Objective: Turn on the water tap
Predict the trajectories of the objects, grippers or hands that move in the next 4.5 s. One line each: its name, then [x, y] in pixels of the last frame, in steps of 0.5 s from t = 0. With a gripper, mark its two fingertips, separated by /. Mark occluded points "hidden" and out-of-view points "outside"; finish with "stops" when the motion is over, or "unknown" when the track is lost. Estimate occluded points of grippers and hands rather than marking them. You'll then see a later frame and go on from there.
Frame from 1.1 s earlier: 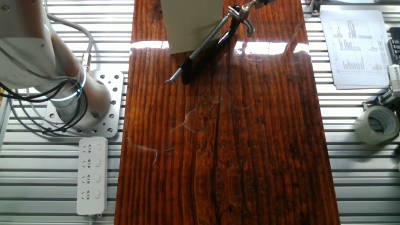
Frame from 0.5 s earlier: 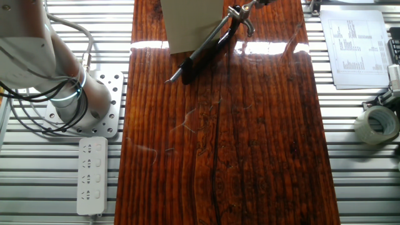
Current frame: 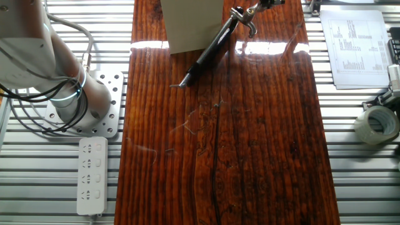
black C-clamp with metal tap: [217, 43] [214, 43] [213, 43] [212, 43] [217, 50] [225, 63] [231, 68] [237, 71] stops
gripper: [259, 14]/[259, 14] [256, 11]/[256, 11] [251, 12]/[251, 12] stops

